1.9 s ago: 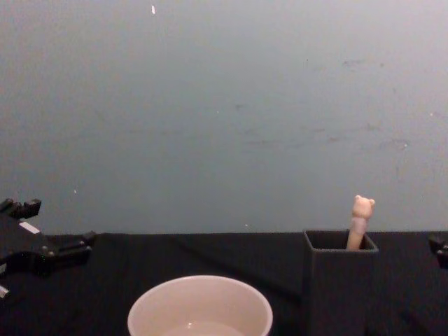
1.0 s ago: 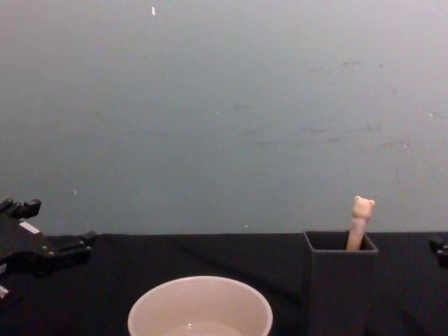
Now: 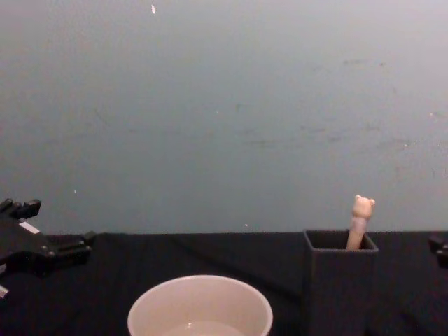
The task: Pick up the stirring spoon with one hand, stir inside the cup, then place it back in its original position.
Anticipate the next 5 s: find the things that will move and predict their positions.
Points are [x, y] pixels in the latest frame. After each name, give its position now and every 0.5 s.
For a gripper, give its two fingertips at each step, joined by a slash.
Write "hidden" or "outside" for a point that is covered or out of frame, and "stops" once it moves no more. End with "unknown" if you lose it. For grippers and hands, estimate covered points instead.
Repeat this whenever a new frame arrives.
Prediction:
spoon with pink bear handle: [349, 270] [349, 270] [349, 270] [349, 270] [349, 270] [349, 270] [349, 270] [348, 270] [348, 261] [349, 216] [351, 172]
right gripper: [432, 242]/[447, 220] [432, 242]/[447, 220] [421, 237]/[447, 217] [394, 234]/[429, 215] [353, 226]/[391, 211] [330, 219]/[368, 206] [326, 218]/[362, 206] [332, 215]/[358, 208] [342, 204]/[354, 200] [348, 156]/[360, 152] [354, 108]/[367, 104]

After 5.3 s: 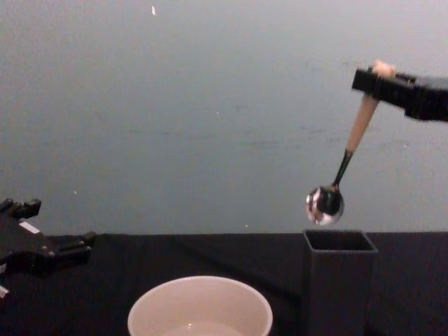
spoon with pink bear handle: [351, 145] [297, 176] [242, 207] [206, 242] [202, 267] [213, 272] [226, 281] [202, 285] [202, 273] [211, 272] [200, 282]
right gripper: [357, 79]/[370, 76] [297, 114]/[310, 107] [236, 148]/[249, 138] [194, 186]/[206, 173] [185, 215]/[197, 201] [196, 220]/[207, 206] [209, 228]/[220, 212] [184, 230]/[196, 214] [185, 219]/[197, 205] [194, 218]/[207, 205] [183, 226]/[196, 212]

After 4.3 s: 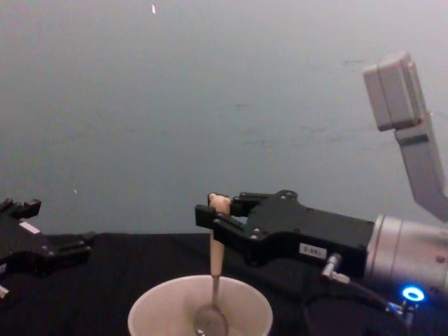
spoon with pink bear handle: [216, 268] [204, 278] [193, 288] [205, 268] [231, 281] [200, 286] [195, 275] [214, 269] [222, 271] [208, 268] [198, 265]
right gripper: [199, 215]/[211, 202] [187, 223]/[200, 209] [176, 231]/[189, 216] [189, 213]/[202, 202] [215, 226]/[227, 213] [182, 231]/[196, 217] [178, 221]/[191, 208] [197, 216]/[210, 204] [206, 217]/[219, 205] [191, 214]/[204, 203] [181, 212]/[194, 201]

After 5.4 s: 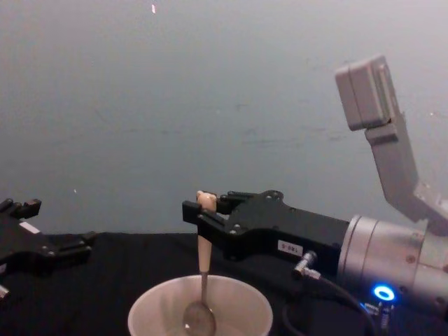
spoon with pink bear handle: [204, 265] [204, 264] [227, 178] [286, 107] [336, 129] [354, 148] [353, 172] [346, 213] [343, 246] [343, 257] [344, 264]
right gripper: [186, 211]/[199, 201] [188, 210]/[201, 200] [217, 115]/[231, 106] [284, 39]/[299, 32] [333, 63]/[348, 55] [350, 82]/[365, 75] [348, 109]/[362, 102] [338, 152]/[352, 146] [334, 186]/[348, 181] [334, 199]/[348, 194] [336, 207]/[350, 202]

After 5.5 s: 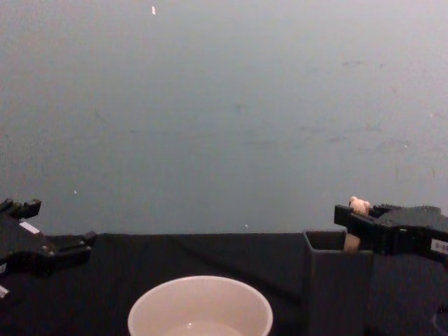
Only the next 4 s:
right gripper: [337, 214]/[351, 210] [337, 214]/[351, 210] [324, 217]/[365, 208] [338, 165]/[385, 158] [362, 163]/[414, 152] [383, 224]/[436, 205] [381, 248]/[433, 227] stops

